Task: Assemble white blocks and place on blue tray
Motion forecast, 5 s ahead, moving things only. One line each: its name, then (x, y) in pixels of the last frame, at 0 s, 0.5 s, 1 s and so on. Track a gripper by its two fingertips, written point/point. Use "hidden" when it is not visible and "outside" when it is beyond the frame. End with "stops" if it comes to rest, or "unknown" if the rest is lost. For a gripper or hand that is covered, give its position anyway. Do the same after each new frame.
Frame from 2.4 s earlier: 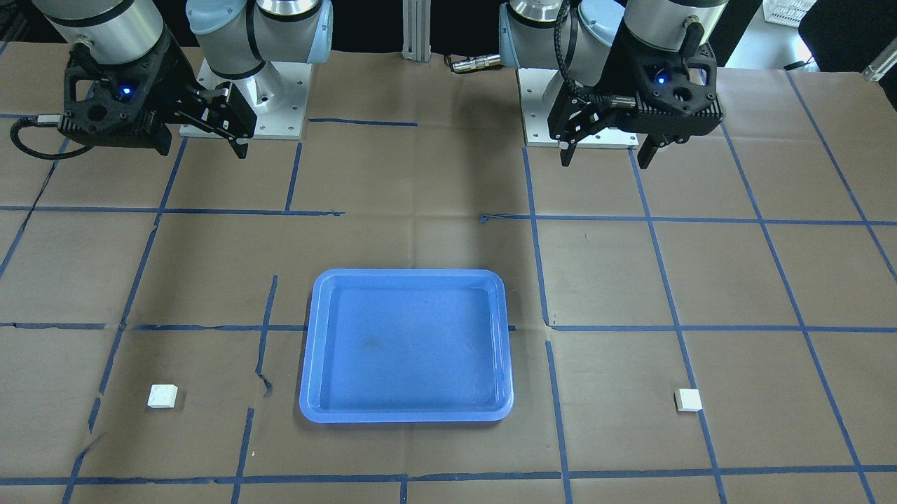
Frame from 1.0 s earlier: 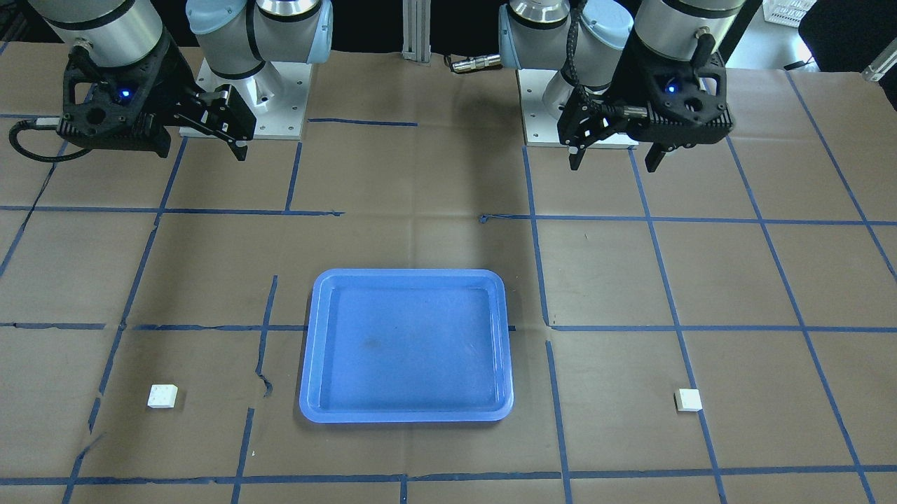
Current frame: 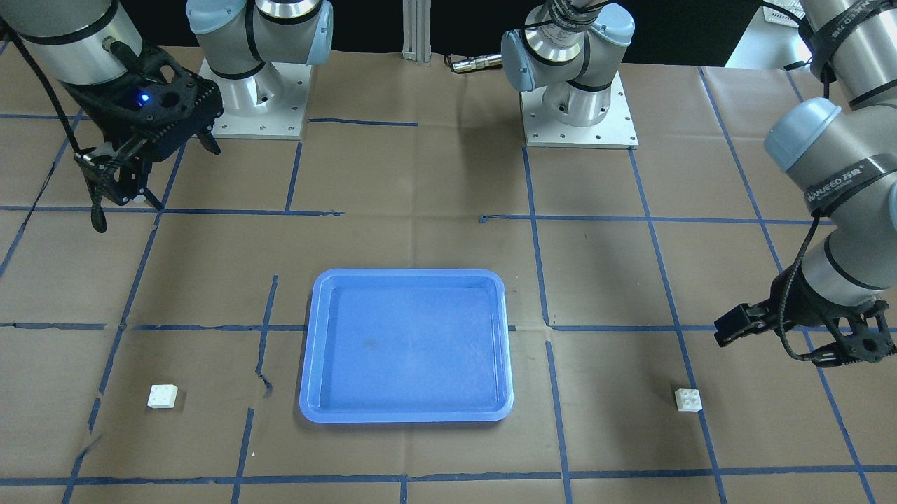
small white block: (688, 400) (688, 400) (688, 400) (688, 400) (688, 400) (676, 400) (655, 400) (635, 400) (566, 377) (493, 351) (433, 331)
robot's left gripper: (773, 311)/(721, 323) (760, 352)/(707, 357) (752, 360)/(700, 364) (745, 372)/(694, 376) (727, 389)/(677, 389) (709, 389)/(674, 388) (701, 391)/(682, 390) (648, 393)/(627, 389) (545, 379)/(526, 367) (456, 348)/(445, 330) (441, 331)/(437, 313)
robot's right gripper: (213, 153)/(158, 201) (133, 186)/(111, 249) (67, 260)/(45, 331) (64, 310)/(37, 380) (111, 324)/(93, 386) (135, 346)/(118, 402) (150, 357)/(135, 411) (161, 358)/(148, 411) (165, 366)/(157, 405) (164, 377)/(159, 397) (152, 382)/(146, 403)

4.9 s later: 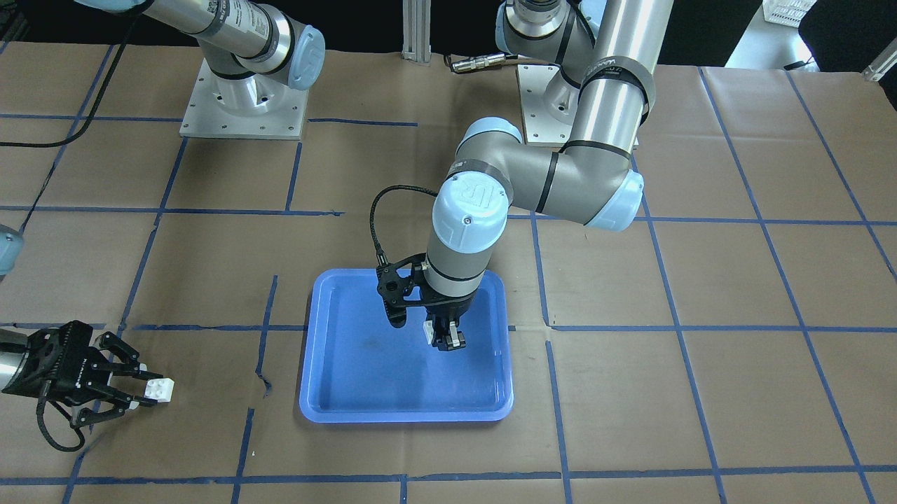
small white block: (160, 389) (157, 371) (170, 354) (216, 341) (263, 328) (309, 325) (355, 326) (391, 328) (396, 328) stops
small white block: (436, 332) (425, 329) stops
robot's left gripper: (442, 333)/(436, 315) (428, 329)/(427, 311) (424, 329)/(423, 312) (422, 332)/(421, 311) (422, 338)/(419, 291) (450, 272)/(444, 218) (504, 207)/(489, 150) (570, 174)/(524, 128) (640, 170)/(566, 152) (680, 172)/(604, 172) (671, 156)/(597, 157)
robot's right gripper: (155, 381)/(149, 402) (148, 366)/(141, 388) (169, 337)/(163, 358) (213, 319)/(210, 339) (254, 315)/(251, 334) (320, 320)/(317, 340) (376, 324)/(373, 342) (389, 318)/(387, 336) (394, 321)/(392, 338) (401, 318)/(399, 336) (401, 318)/(399, 336)

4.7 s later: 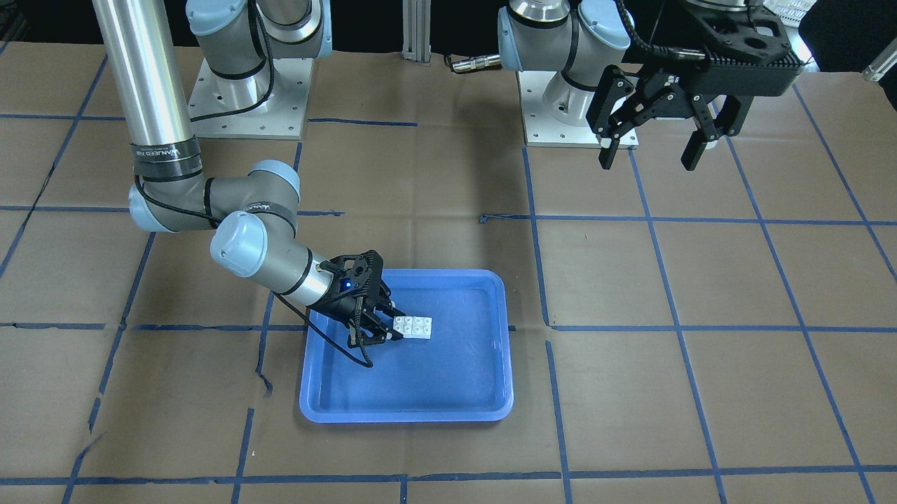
robot's left gripper: (680, 165)/(604, 166) (667, 151)/(593, 151) stops
robot's right gripper: (401, 318)/(399, 336) (401, 317)/(399, 337) (401, 315)/(398, 338) (400, 307)/(393, 347) (391, 307)/(379, 355) (349, 288)/(325, 336) (283, 264)/(234, 303) (237, 214)/(167, 224) (243, 175)/(171, 168) stops

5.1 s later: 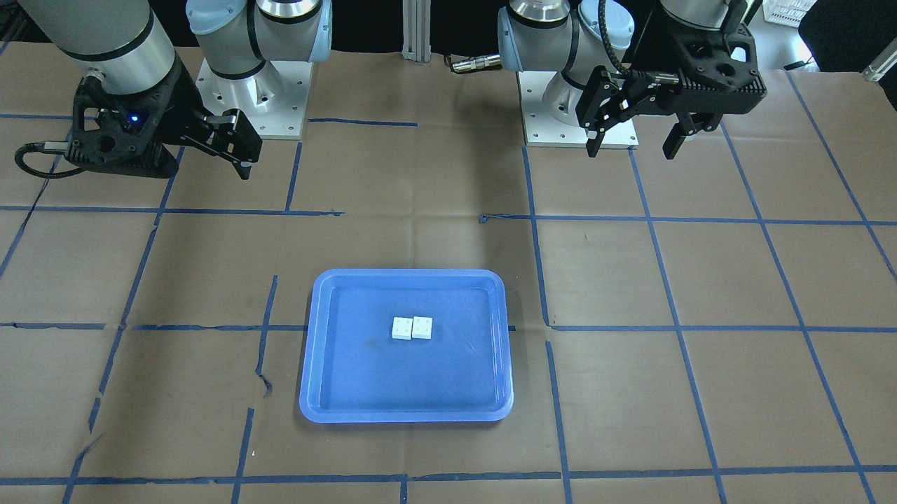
robot's right gripper: (244, 173)/(173, 166) (247, 171)/(176, 164) (260, 165)/(187, 169) (269, 158)/(204, 189) (260, 165)/(215, 217) (271, 201)/(251, 261) (292, 230)/(284, 290) (302, 242)/(296, 302) (343, 259)/(339, 314) (376, 285)/(373, 337) (398, 292)/(398, 341)

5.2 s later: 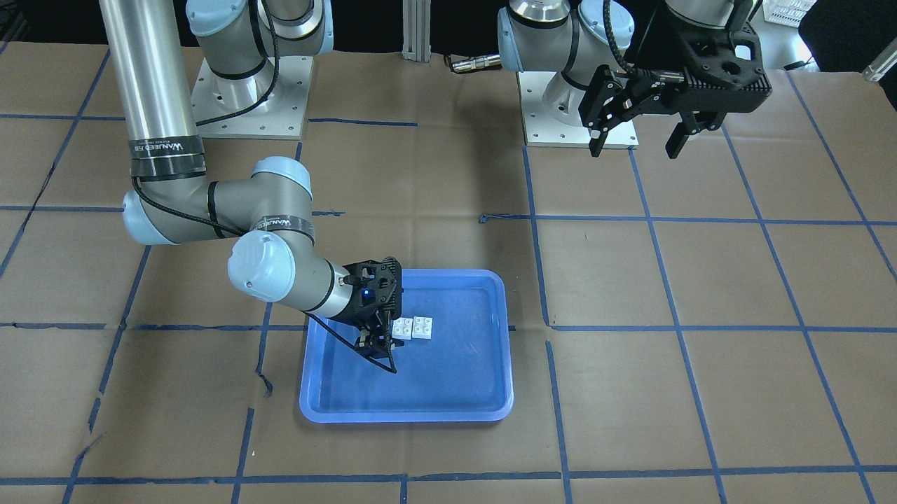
robot's right gripper: (399, 293)/(399, 341) (402, 299)/(400, 345) (397, 299)/(392, 349) (360, 284)/(333, 334) (302, 267)/(246, 301) (260, 224)/(191, 231) (247, 188)/(175, 189) (246, 180)/(173, 181) stops

